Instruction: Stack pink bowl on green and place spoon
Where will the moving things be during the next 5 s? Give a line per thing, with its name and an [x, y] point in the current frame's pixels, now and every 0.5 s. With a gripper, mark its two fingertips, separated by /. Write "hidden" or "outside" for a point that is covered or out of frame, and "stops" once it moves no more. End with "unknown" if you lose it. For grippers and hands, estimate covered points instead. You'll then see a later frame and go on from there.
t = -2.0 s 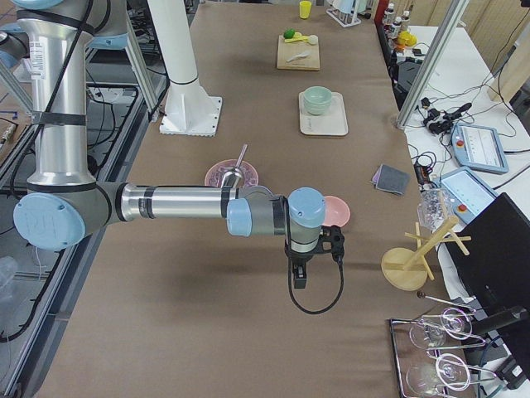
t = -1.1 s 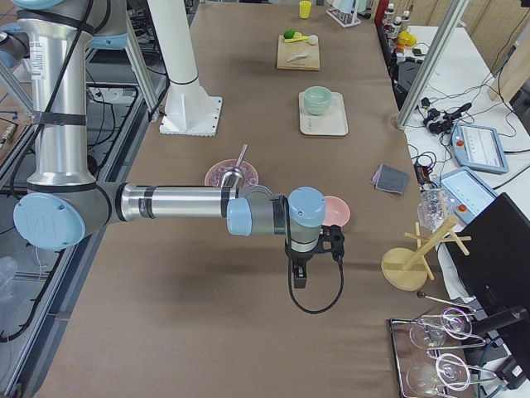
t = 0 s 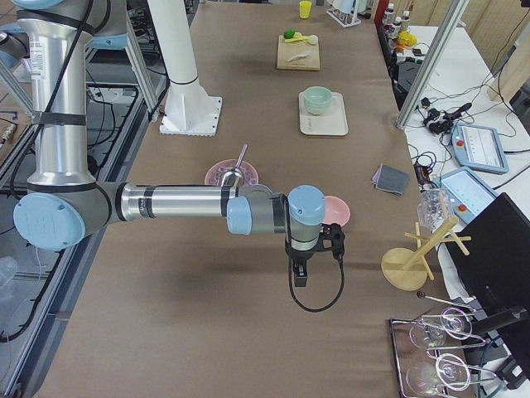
robot's right gripper: [296, 252]/[299, 281] [295, 253]/[297, 282] [295, 253]/[297, 282] [295, 247]/[298, 276] [298, 238]/[301, 267] [309, 226]/[315, 254] [322, 206]/[331, 232] [334, 200]/[340, 223] [333, 214]/[337, 236] [329, 223]/[331, 239] [330, 224]/[330, 225]

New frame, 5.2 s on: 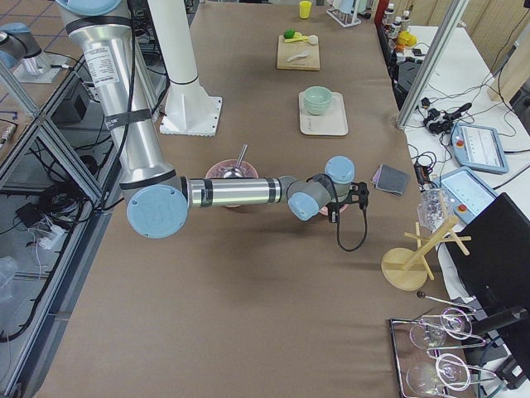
small pink bowl: [332, 201] hidden hidden hidden hidden [339, 96] [338, 94] [336, 92] [336, 92] [336, 91] [335, 87]
robot's left gripper: outside outside outside/[320, 3] [314, 16]/[318, 21] [302, 36]/[309, 43] [295, 45]/[301, 52] [295, 50]/[300, 57] [293, 54]/[297, 60] [293, 57]/[295, 60] [294, 56]/[295, 58] [296, 54]/[297, 55]
robot's right gripper: [331, 215]/[331, 216] [338, 176]/[338, 177] [339, 143]/[339, 144] [339, 123]/[339, 124] [340, 113]/[340, 114] [339, 106]/[339, 107] [337, 104]/[337, 105] [336, 103]/[336, 104] [337, 103]/[337, 104] [337, 102]/[337, 103] [334, 98]/[334, 99]

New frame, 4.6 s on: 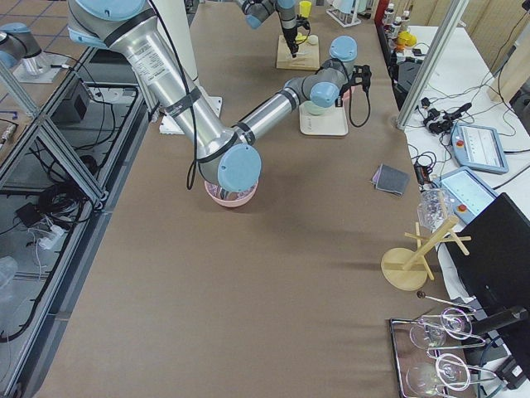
small pink bowl: [336, 91] [334, 86] [328, 85] [323, 85] [321, 86] [319, 89] [319, 94] stops
white spoon: [299, 55] [301, 52] [302, 53] [303, 53] [303, 53] [303, 53] [304, 54] [307, 55] [309, 62] [310, 72] [311, 82]
robot's left gripper: [294, 55]/[295, 57] [296, 54]/[298, 55] [298, 54]/[299, 55] [298, 54]/[300, 56] [299, 54]/[300, 56] [299, 55]/[300, 56] [299, 55]/[300, 56] [301, 56]/[302, 57] [307, 59]/[309, 60] [309, 70]/[311, 71] [305, 86]/[307, 87]
robot's right gripper: [337, 102]/[337, 103] [332, 97]/[332, 98] [323, 95]/[323, 96] [322, 96]/[322, 97] [320, 97]/[320, 98] [319, 99]/[320, 99] [320, 98]/[320, 104] [323, 88]/[325, 104] [332, 91]/[333, 109] [338, 105]/[340, 124] [342, 116]/[345, 135]

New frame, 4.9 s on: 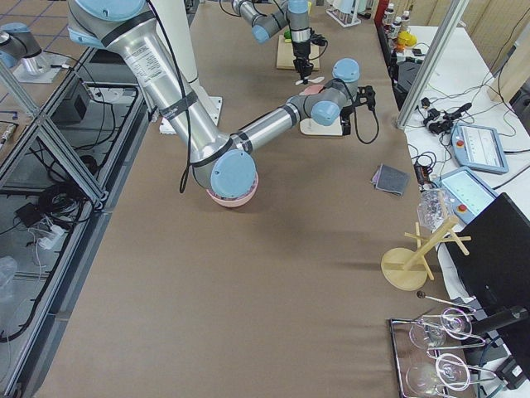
white spoon: [311, 80] [312, 86] [313, 91] stops
robot's left gripper: [305, 82]/[307, 83] [305, 92]/[307, 93] [306, 94]/[309, 95] [306, 89]/[312, 92] [307, 70]/[316, 75] [312, 46]/[315, 54] [312, 33]/[315, 42] [306, 18]/[306, 28] [301, 3]/[302, 12] outside/[298, 1] outside
robot's right gripper: [341, 114]/[345, 133] [342, 117]/[346, 135] [342, 116]/[345, 135] [341, 116]/[345, 135] [342, 123]/[346, 142] [338, 143]/[348, 162] [335, 174]/[347, 194] [334, 200]/[346, 222] [321, 221]/[327, 248] [308, 241]/[310, 269] [306, 242]/[306, 271]

